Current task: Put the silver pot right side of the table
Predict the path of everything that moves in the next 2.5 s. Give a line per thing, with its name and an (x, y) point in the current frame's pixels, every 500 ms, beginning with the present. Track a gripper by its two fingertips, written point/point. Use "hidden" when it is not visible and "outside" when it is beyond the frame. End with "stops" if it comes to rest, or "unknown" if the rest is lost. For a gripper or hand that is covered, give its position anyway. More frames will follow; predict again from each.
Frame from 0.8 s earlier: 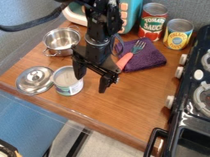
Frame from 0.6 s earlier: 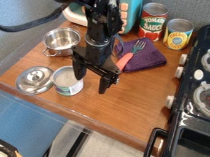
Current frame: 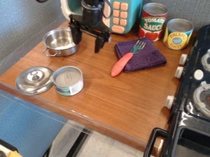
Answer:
silver pot: (62, 42) (62, 41) (63, 40) (65, 39) (78, 48) (110, 72)
black robot gripper: (76, 44)/(96, 52) (73, 40)/(90, 46) (75, 39)/(87, 44) (77, 38)/(84, 42) (92, 49)/(96, 53) (125, 80)/(131, 85)

